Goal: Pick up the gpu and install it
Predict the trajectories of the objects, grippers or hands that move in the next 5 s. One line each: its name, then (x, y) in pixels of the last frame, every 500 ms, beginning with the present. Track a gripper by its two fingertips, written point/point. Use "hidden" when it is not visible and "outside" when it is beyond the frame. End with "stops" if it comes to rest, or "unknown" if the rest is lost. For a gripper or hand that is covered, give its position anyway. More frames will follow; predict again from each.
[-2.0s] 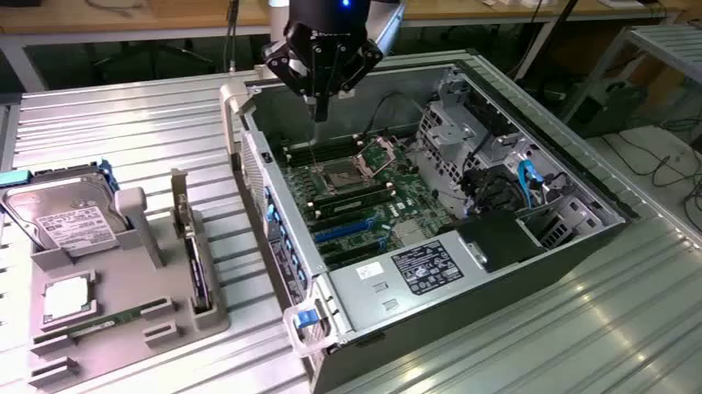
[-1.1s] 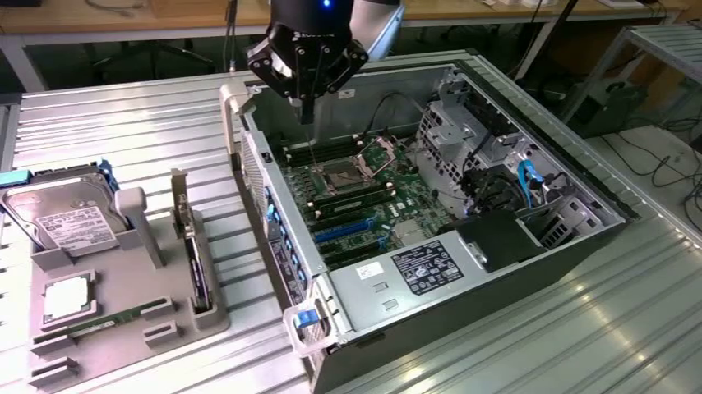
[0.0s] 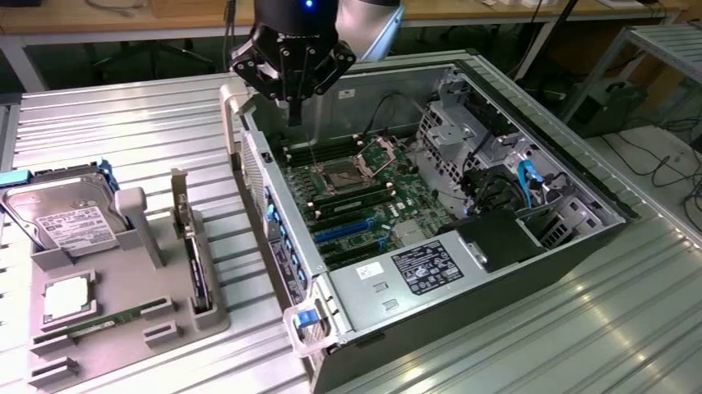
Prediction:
gripper: (294, 121)/(293, 121) (288, 122)/(288, 122) (285, 123)/(284, 123) (281, 123)/(280, 124) (277, 124)/(277, 124) (274, 125)/(273, 125) (269, 125)/(269, 126) (263, 127)/(263, 127) (259, 127)/(258, 127) (253, 128)/(253, 128) (247, 129)/(247, 129)

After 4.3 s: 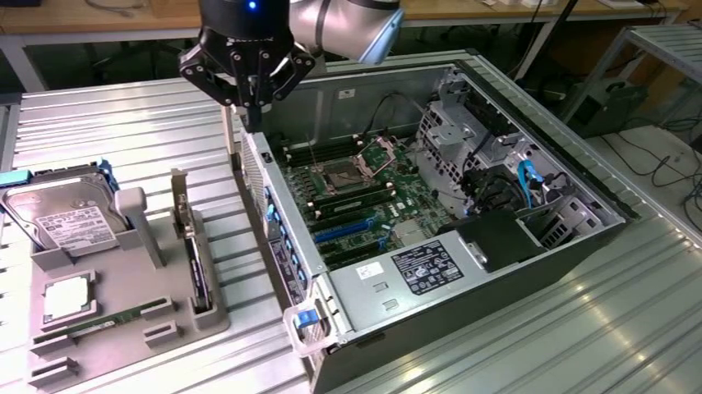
gripper: (256, 128)/(255, 128) (250, 129)/(250, 129) (244, 130)/(244, 130) (239, 131)/(238, 131) (235, 131)/(234, 131) (230, 132)/(230, 132) (225, 133)/(225, 133) (221, 134)/(221, 134) (217, 134)/(217, 134) (213, 135)/(213, 135) (209, 136)/(209, 136)

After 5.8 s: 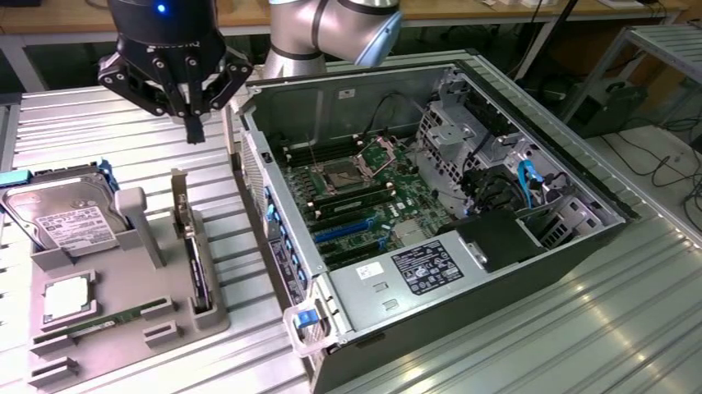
gripper: (198, 138)/(197, 138) (188, 140)/(187, 140) (167, 150)/(166, 150) (162, 159)/(162, 159) (159, 166)/(158, 166) (157, 170)/(156, 170) (157, 170)/(156, 170) (157, 170)/(156, 170) (162, 170)/(152, 171) (175, 167)/(137, 173) (180, 167)/(131, 175)

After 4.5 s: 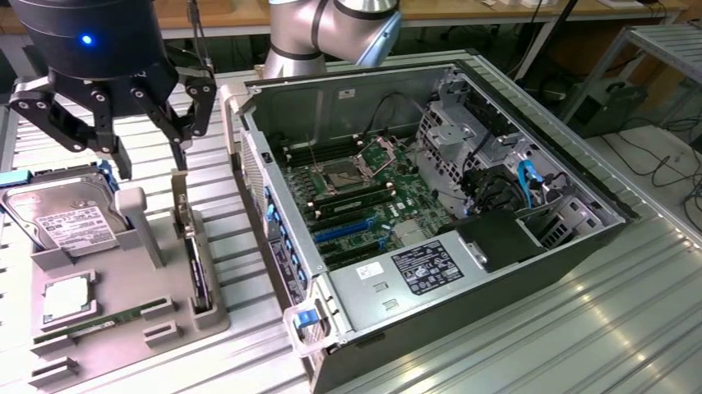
gripper: (175, 167)/(137, 173) (180, 167)/(131, 175) (182, 174)/(132, 184) (183, 177)/(134, 187) (183, 180)/(135, 190) (184, 182)/(136, 192) (185, 185)/(137, 195) (185, 187)/(138, 197) (186, 190)/(139, 200) stops

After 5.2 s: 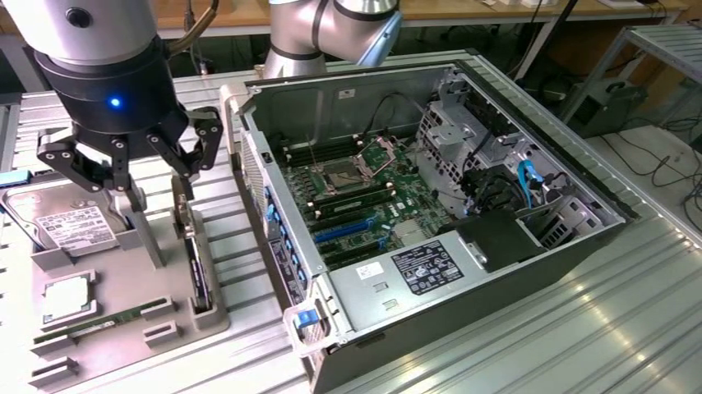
gripper: (188, 195)/(142, 206) (188, 197)/(143, 208) (189, 200)/(144, 210) (189, 202)/(144, 212) (190, 204)/(146, 215) (191, 206)/(147, 217) (191, 208)/(147, 218) (192, 210)/(148, 221) stops

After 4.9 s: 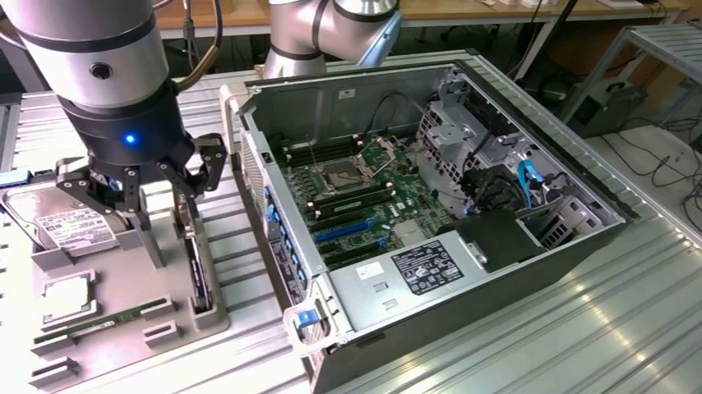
gripper: (193, 214)/(150, 225) (193, 215)/(151, 226) (194, 217)/(151, 228) (194, 219)/(152, 230) (195, 221)/(153, 232) (195, 223)/(154, 234) (196, 225)/(154, 236) (197, 227)/(155, 237) (197, 228)/(156, 239) (198, 230)/(157, 241) (201, 233)/(160, 244)

